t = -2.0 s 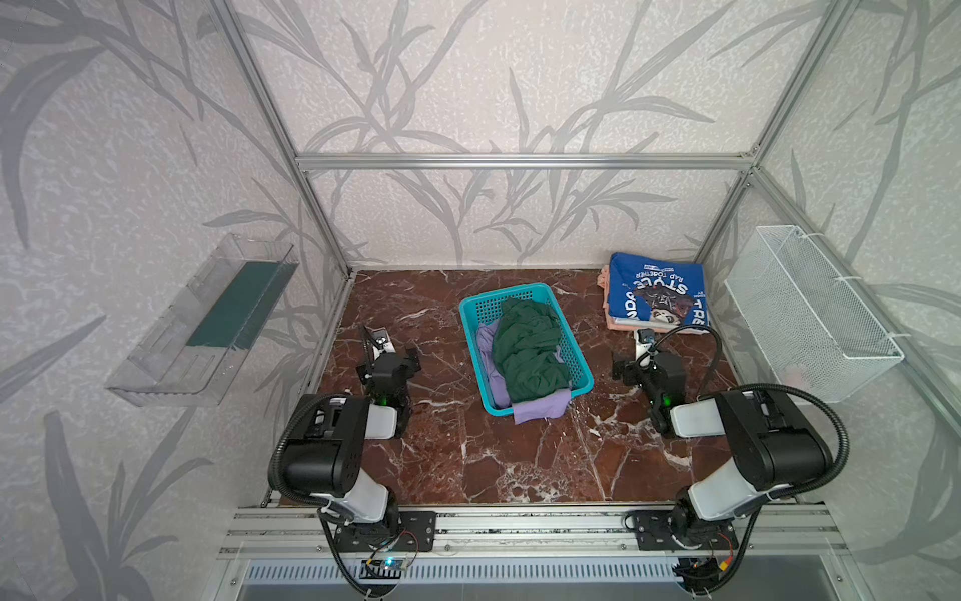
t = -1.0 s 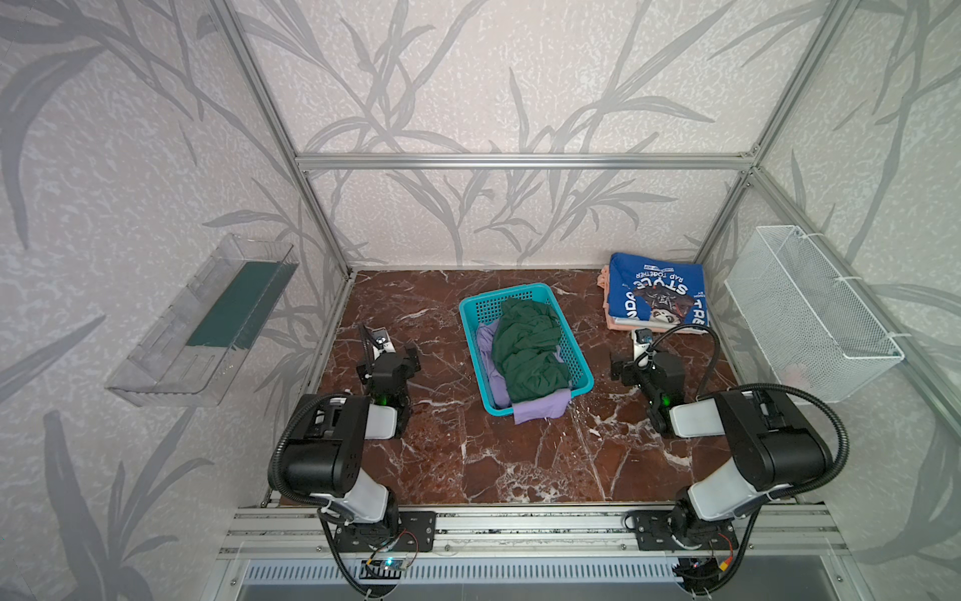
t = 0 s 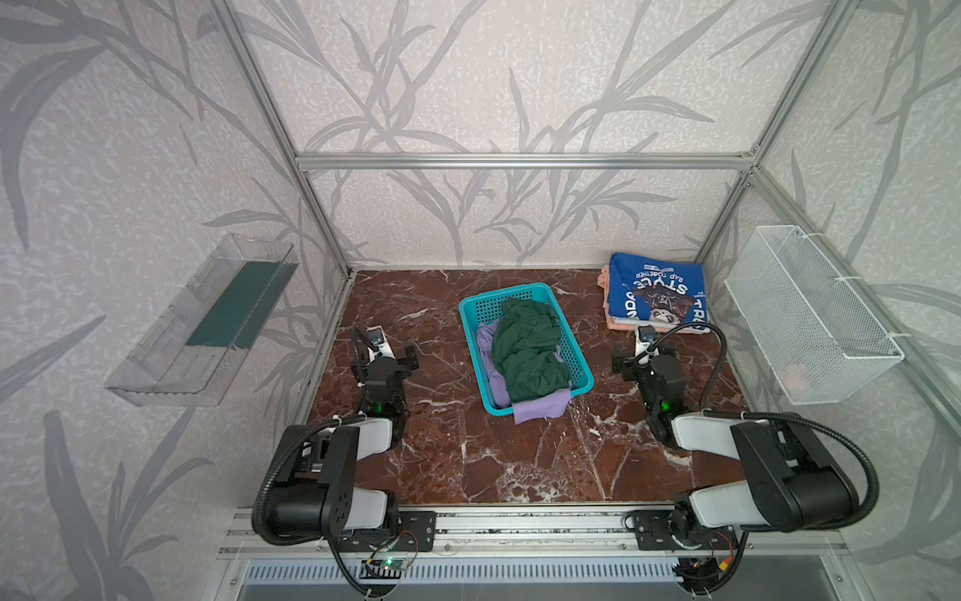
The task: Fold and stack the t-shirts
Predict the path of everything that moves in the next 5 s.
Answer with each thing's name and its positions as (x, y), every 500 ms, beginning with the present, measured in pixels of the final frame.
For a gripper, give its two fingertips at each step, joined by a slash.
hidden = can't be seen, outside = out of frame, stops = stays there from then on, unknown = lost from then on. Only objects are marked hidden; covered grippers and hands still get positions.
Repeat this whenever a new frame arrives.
dark green t-shirt: (529, 350) (529, 350) (529, 350) (529, 350) (529, 349) (559, 339) (597, 340) (597, 368) (599, 378) stops
robot's left gripper: (364, 350)/(402, 340) (378, 345)/(417, 334) (414, 349)/(451, 341) (417, 362)/(453, 355) (417, 362)/(453, 355) (426, 354)/(464, 351) (452, 345)/(490, 349) (469, 343)/(506, 348) (473, 344)/(510, 349) (468, 345)/(506, 350) (457, 350)/(495, 353)
robot's right gripper: (616, 343)/(654, 339) (604, 327)/(645, 329) (536, 345)/(573, 340) (513, 355)/(546, 350) (532, 340)/(533, 340) (578, 284)/(580, 284) (694, 303)/(696, 304) (646, 377)/(647, 378) (599, 375)/(627, 383) (546, 345)/(572, 342) (538, 355)/(558, 352)

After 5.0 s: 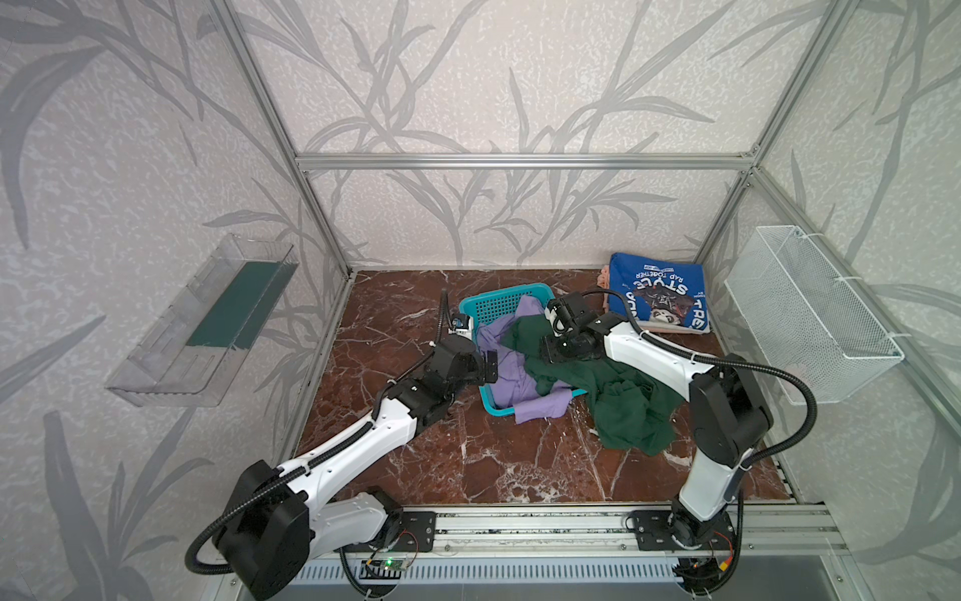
dark green t-shirt: (601, 379) (601, 379) (601, 377) (619, 368) (640, 380) (655, 391) (645, 397) (635, 398) (632, 398) (625, 395) (621, 393)
teal plastic basket: (524, 349) (524, 349) (524, 349) (524, 349) (524, 349) (524, 349) (524, 343) (526, 328) (480, 314) (416, 307) (389, 302)
purple t-shirt: (524, 364) (524, 364) (524, 364) (524, 364) (524, 364) (524, 364) (523, 360) (521, 352) (479, 335) (420, 323) (394, 316)
robot's left gripper: (457, 350)/(495, 353) (453, 352)/(491, 355) (453, 354)/(491, 358) (454, 353)/(493, 357) (485, 336)/(522, 342) (520, 327)/(555, 335) (553, 332)/(582, 340) (568, 336)/(576, 338) (524, 326)/(528, 327) (462, 309)/(466, 310) (435, 299)/(439, 300)
robot's right gripper: (538, 355)/(558, 352) (534, 357)/(540, 355) (546, 339)/(547, 339) (652, 303)/(653, 304) (733, 343)/(734, 344) (755, 349)/(757, 350) (670, 401)/(671, 402) (655, 408)/(656, 409) (645, 405)/(646, 405) (633, 401)/(634, 402) (621, 400)/(621, 401)

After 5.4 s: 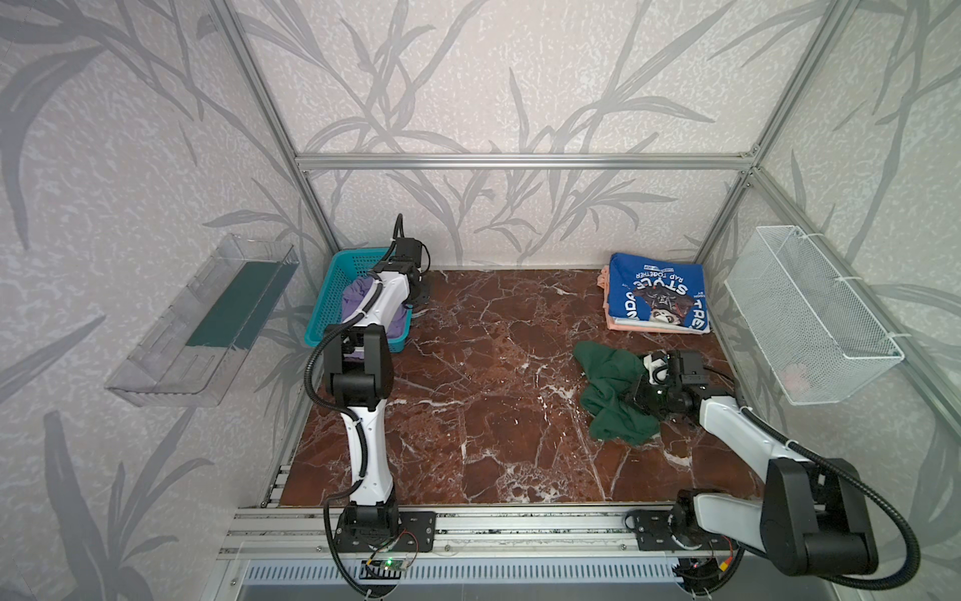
dark green t-shirt: (619, 391) (608, 385) (596, 380) (590, 373) (584, 367) (584, 367) (585, 367) (586, 367) (589, 368) (598, 370) (569, 361)
robot's left gripper: (412, 296)/(415, 297) (406, 294)/(414, 295) (410, 303)/(439, 308) (440, 302)/(476, 305) (472, 321)/(506, 321) (480, 342)/(513, 342) (504, 360)/(534, 363) (529, 365)/(556, 371) (550, 366)/(551, 366) (511, 339)/(512, 339) (461, 307)/(461, 307)
robot's right gripper: (618, 397)/(619, 397) (603, 393)/(604, 393) (562, 360)/(563, 360) (593, 312)/(626, 322) (611, 398)/(643, 413) (580, 382)/(596, 388) (586, 373)/(600, 377) (589, 379)/(603, 383) (607, 372)/(608, 373) (659, 348)/(660, 349) (634, 344)/(635, 344)

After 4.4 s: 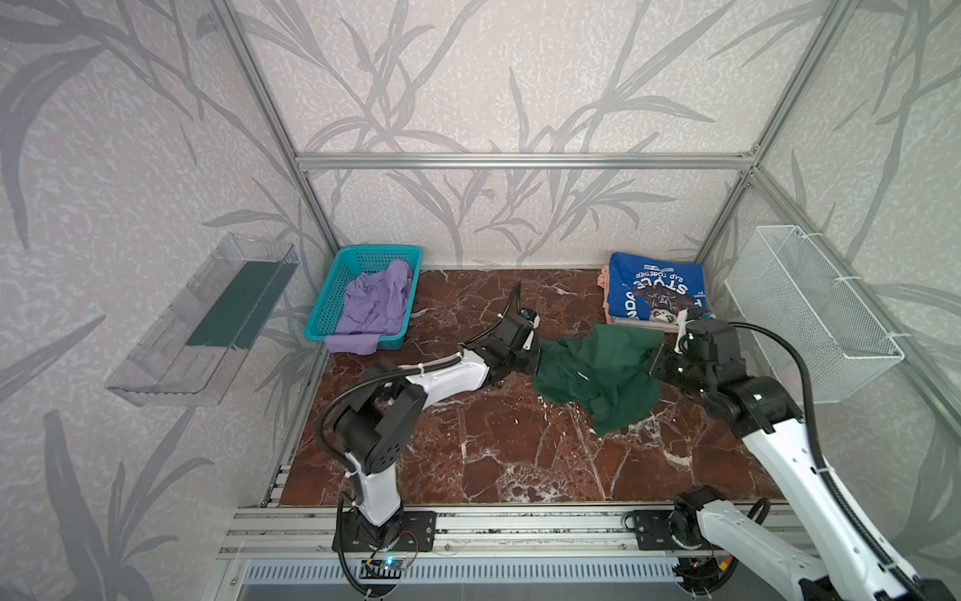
dark green t-shirt: (605, 373) (578, 362) (544, 358) (544, 360) (544, 361) (542, 361) (517, 371) (488, 383) (488, 383) (488, 380) (494, 310)
robot's left gripper: (534, 354)/(535, 354) (466, 306)/(467, 306) (459, 290)/(470, 291) (454, 325)/(489, 323) (487, 372)/(518, 372) (520, 378)/(522, 378) (478, 375)/(478, 375) (448, 384)/(448, 384) (446, 381)/(446, 381) (443, 373)/(444, 373) (440, 236)/(441, 236)
robot's right gripper: (649, 353)/(651, 354) (643, 345)/(645, 345) (606, 333)/(622, 339) (613, 344)/(646, 359) (617, 374)/(648, 391) (623, 378)/(653, 396) (594, 376)/(627, 386) (553, 378)/(574, 382) (554, 372)/(565, 373) (562, 360)/(563, 360) (593, 250)/(594, 250)

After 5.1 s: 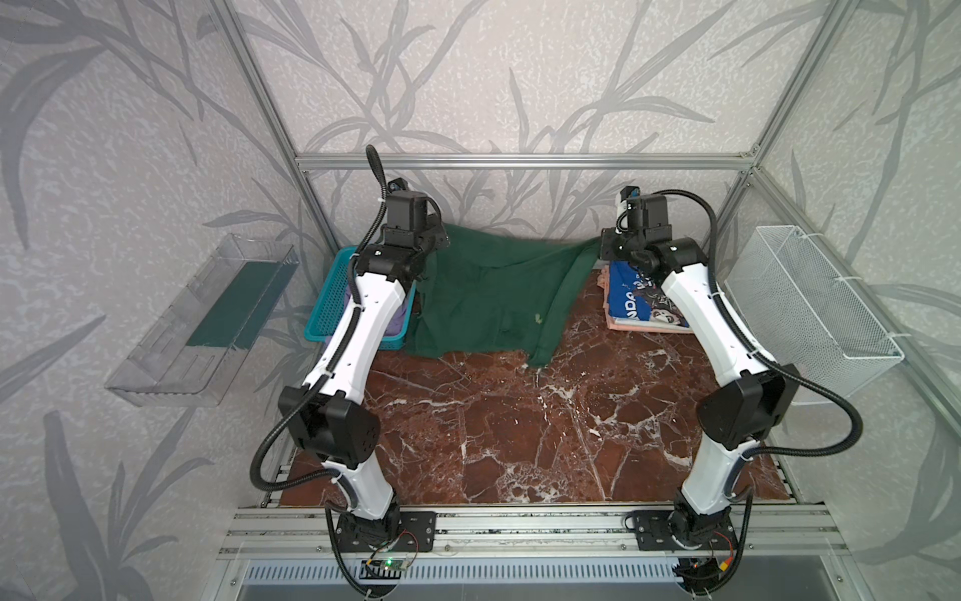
dark green t-shirt: (495, 293) (510, 335) (520, 328) (514, 272) (504, 365) (509, 402) stops
robot's left gripper: (431, 226)/(432, 226) (393, 314)/(394, 314) (420, 345)/(421, 344) (420, 215)/(421, 214) (403, 383)/(410, 380) (390, 401)/(421, 385) (419, 399)/(451, 383) (437, 370)/(467, 354) (435, 359)/(466, 344) (416, 326)/(449, 311) (419, 316)/(451, 301)
robot's right gripper: (604, 239)/(605, 239) (663, 324)/(664, 324) (628, 374)/(629, 374) (615, 225)/(616, 226) (640, 365)/(641, 366) (632, 387)/(661, 398) (578, 376)/(612, 384) (568, 376)/(601, 386) (573, 373)/(605, 384) (570, 312)/(600, 319) (573, 308)/(601, 313)

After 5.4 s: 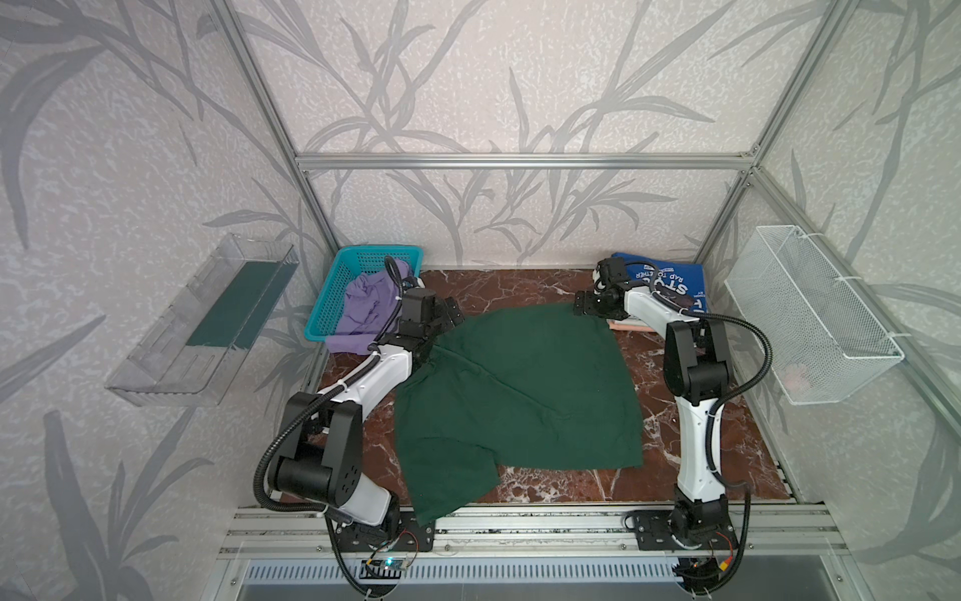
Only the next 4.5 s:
robot's left gripper: (424, 317)/(456, 304) (426, 316)/(458, 304) (439, 308)/(466, 298) (444, 310)/(470, 302) (444, 299)/(471, 293) (436, 294)/(463, 290) (437, 297)/(460, 292) (449, 297)/(457, 295) (451, 298)/(453, 298) (443, 294)/(444, 293)
robot's right gripper: (575, 307)/(604, 310) (575, 299)/(604, 301) (582, 304)/(603, 306) (590, 308)/(591, 308) (608, 308)/(609, 308) (601, 313)/(603, 313) (595, 312)/(596, 313) (595, 303)/(596, 303) (591, 298)/(592, 298) (593, 309)/(594, 309)

